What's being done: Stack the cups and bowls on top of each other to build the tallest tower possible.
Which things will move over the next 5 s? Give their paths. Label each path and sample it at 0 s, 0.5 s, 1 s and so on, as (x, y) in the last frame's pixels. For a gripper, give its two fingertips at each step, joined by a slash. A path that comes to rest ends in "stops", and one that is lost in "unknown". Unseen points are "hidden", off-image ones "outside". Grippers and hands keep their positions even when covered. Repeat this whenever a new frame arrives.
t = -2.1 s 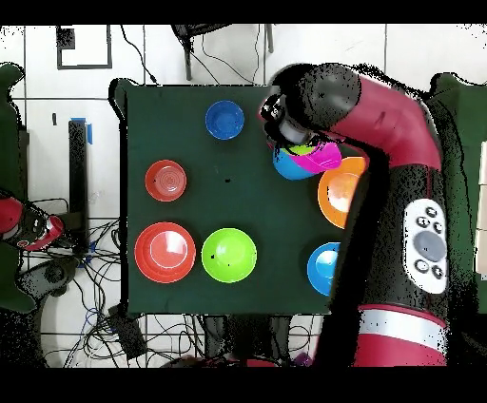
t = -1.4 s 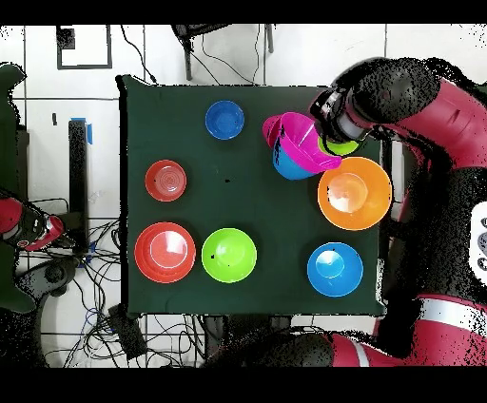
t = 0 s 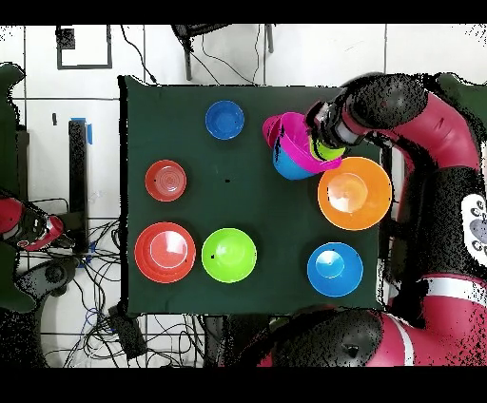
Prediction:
small green cup: (326, 142) (323, 148) (317, 153) (311, 159) (302, 176) (298, 182) (301, 175) (301, 173) (300, 173) (288, 165) (279, 162)
large magenta bowl: (306, 144) (305, 145) (305, 146) (304, 148) (293, 164) (284, 176) stops
gripper: (317, 132)/(317, 132) (311, 139)/(311, 139) (305, 146)/(305, 146) (297, 151)/(297, 151) (289, 171)/(289, 171) (285, 179)/(285, 179) (288, 170)/(288, 170) (290, 167)/(290, 167) (287, 167)/(287, 167) (277, 157)/(277, 157) (265, 154)/(265, 154)

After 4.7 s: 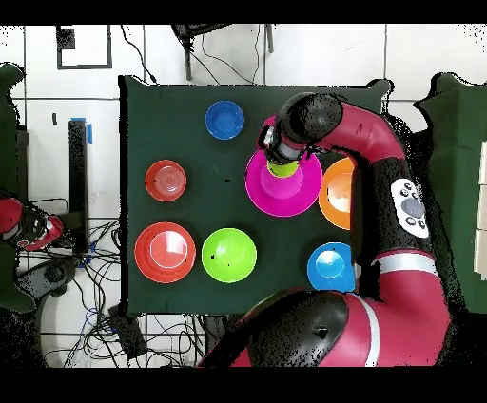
small green cup: (282, 161) (277, 162) (290, 166) (292, 167) (290, 170) (287, 174) (284, 180) (281, 187) (282, 187) (286, 181) (288, 179)
gripper: (272, 153)/(272, 153) (266, 155)/(266, 155) (277, 159)/(277, 159) (282, 161)/(282, 161) (277, 163)/(277, 163) (273, 169)/(273, 169) (272, 174)/(272, 174) (269, 180)/(269, 180) (270, 181)/(270, 181) (274, 175)/(274, 175) (276, 172)/(276, 172)

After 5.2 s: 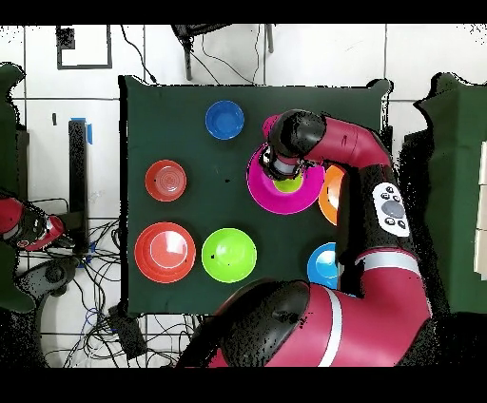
gripper: (276, 172)/(276, 172) (273, 173)/(277, 174) (268, 171)/(282, 177) (270, 169)/(284, 175) (280, 166)/(294, 172) (285, 161)/(299, 168) (284, 163)/(299, 170) (290, 158)/(305, 166) (285, 152)/(301, 160) (262, 149)/(278, 157) (244, 140)/(259, 148)

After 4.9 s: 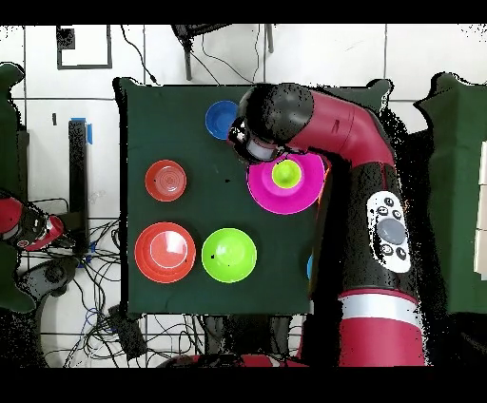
gripper: (247, 143)/(262, 150) (240, 136)/(255, 144) (238, 129)/(253, 137) (237, 129)/(251, 138) (239, 127)/(253, 136) (264, 117)/(278, 128) (288, 95)/(301, 108) (297, 92)/(308, 105) (291, 96)/(301, 109) (282, 102)/(292, 114) (290, 98)/(299, 110)

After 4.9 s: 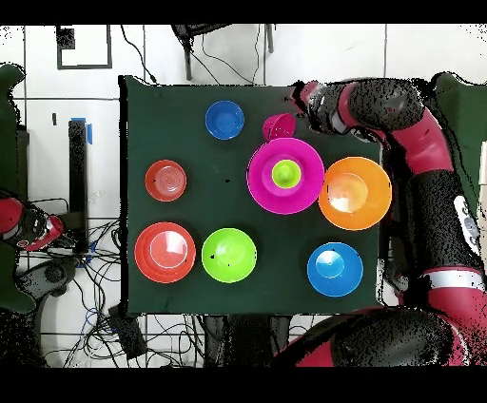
gripper: (288, 99)/(297, 112) (295, 89)/(303, 102) (294, 85)/(302, 97) (287, 88)/(295, 99) (285, 88)/(293, 99) (285, 92)/(294, 102) (282, 96)/(290, 106) (279, 95)/(287, 106) (277, 99)/(285, 109) stops

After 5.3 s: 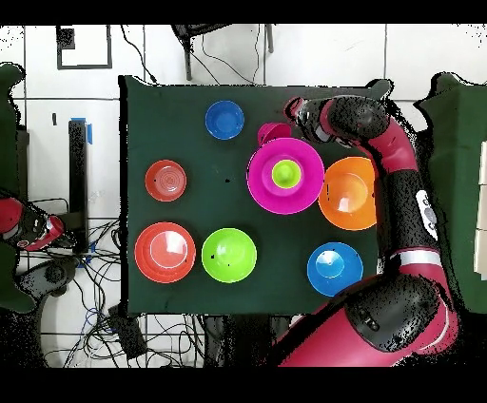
small pink cup: (274, 138) (274, 138) (274, 138) (274, 138) (274, 138) (274, 138) (274, 138) (275, 137) (274, 135) (269, 133) (259, 129)
gripper: (281, 111)/(290, 120) (283, 115)/(292, 124) (283, 116)/(293, 124) (285, 115)/(295, 124) (282, 115)/(293, 123) (275, 120)/(285, 128) (273, 118)/(283, 127) (272, 113)/(282, 121) (269, 112)/(278, 121) (255, 114)/(264, 123) (249, 116)/(257, 125)

